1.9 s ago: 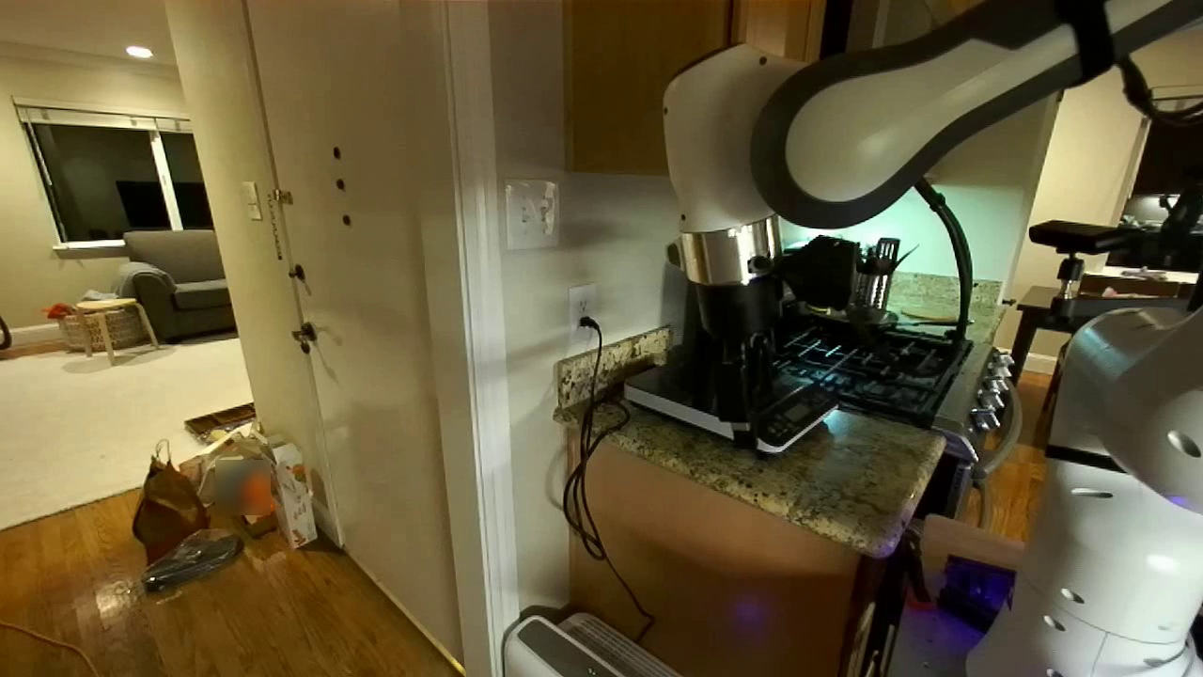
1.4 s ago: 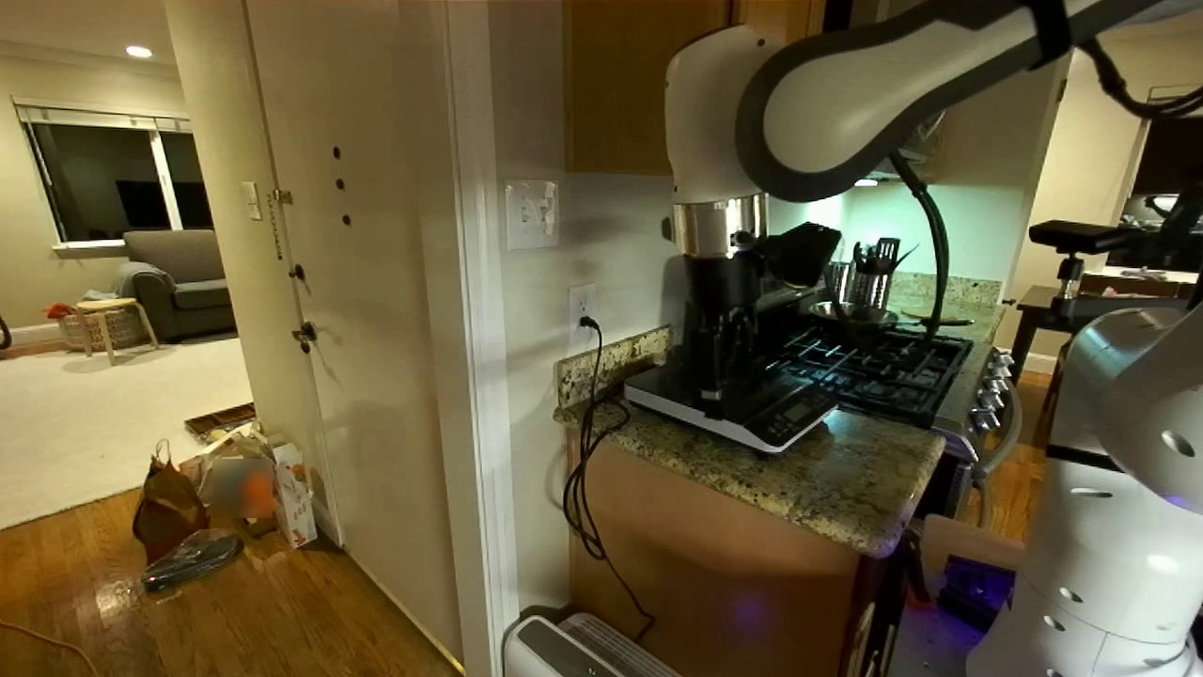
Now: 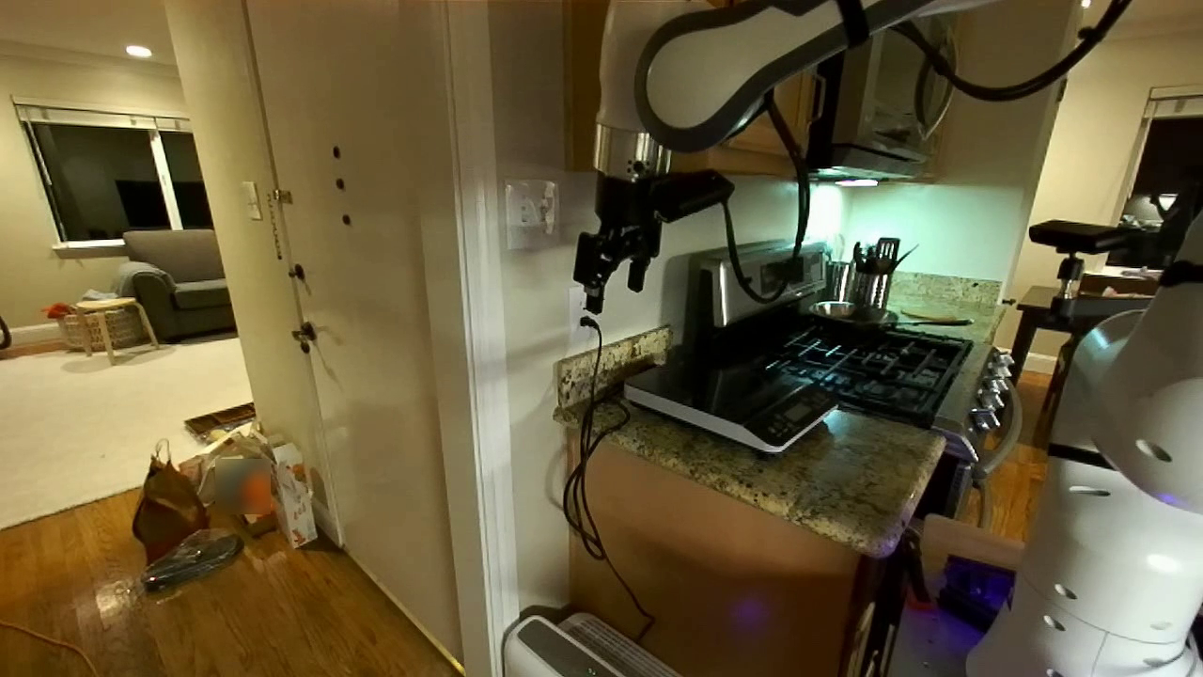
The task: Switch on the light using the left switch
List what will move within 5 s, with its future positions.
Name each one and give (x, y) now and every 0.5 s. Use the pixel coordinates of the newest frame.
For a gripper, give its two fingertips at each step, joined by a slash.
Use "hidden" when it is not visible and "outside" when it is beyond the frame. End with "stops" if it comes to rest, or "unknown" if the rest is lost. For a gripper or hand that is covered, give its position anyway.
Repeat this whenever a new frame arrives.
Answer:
gripper: (632, 288)/(595, 308) (612, 260)/(562, 265) (605, 255)/(552, 252) (598, 254)/(546, 248) (592, 263)/(544, 249) (593, 265)/(545, 251) (590, 269)/(546, 242) (568, 255)/(529, 220) (561, 250)/(524, 214) (563, 245)/(527, 208) (565, 220)/(534, 177)

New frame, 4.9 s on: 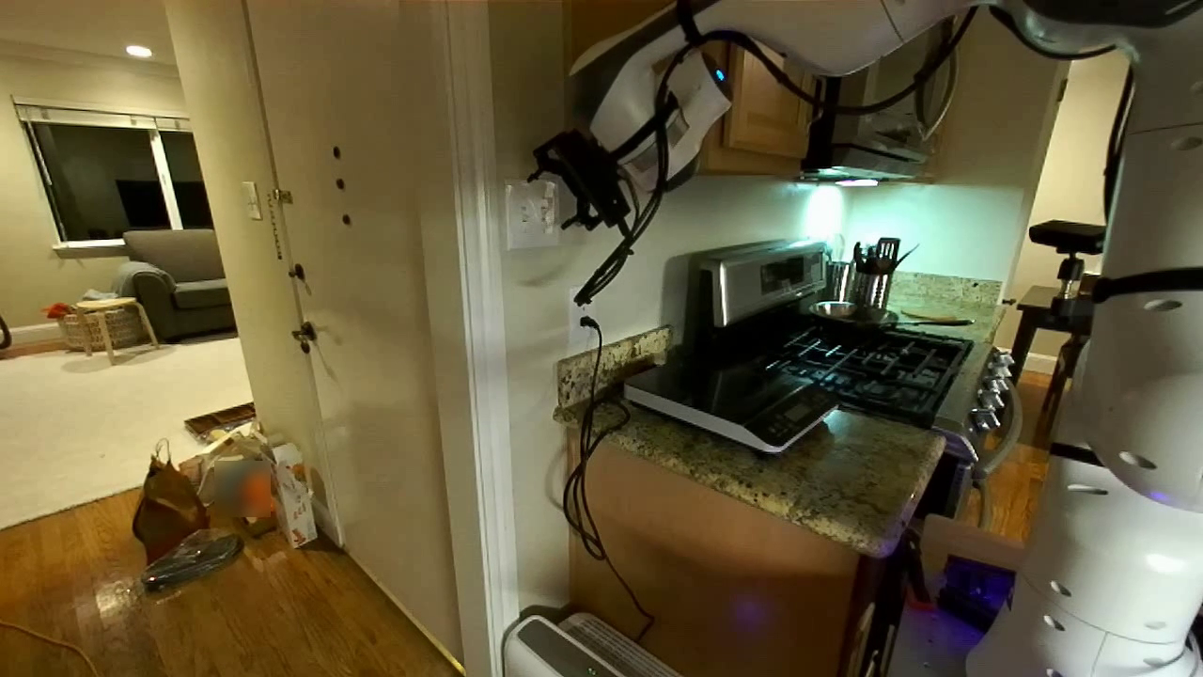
gripper: (565, 224)/(533, 182) (569, 220)/(540, 177) (555, 222)/(529, 177) (543, 219)/(517, 174) (542, 219)/(517, 175) (547, 226)/(524, 182) (539, 228)/(518, 182) (536, 227)/(516, 181) (531, 226)/(511, 180) (526, 227)/(506, 180) (522, 213)/(502, 165)

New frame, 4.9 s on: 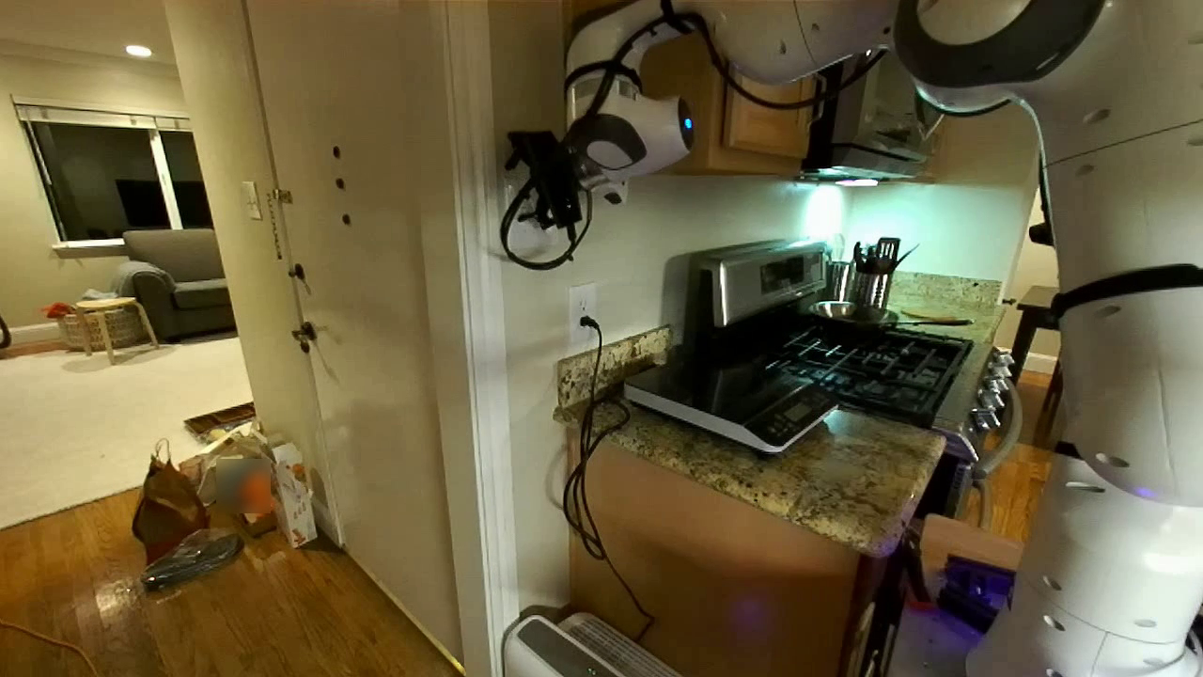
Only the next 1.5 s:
gripper: (523, 219)/(503, 172) (526, 210)/(503, 160) (563, 303)/(526, 267) (625, 361)/(577, 343)

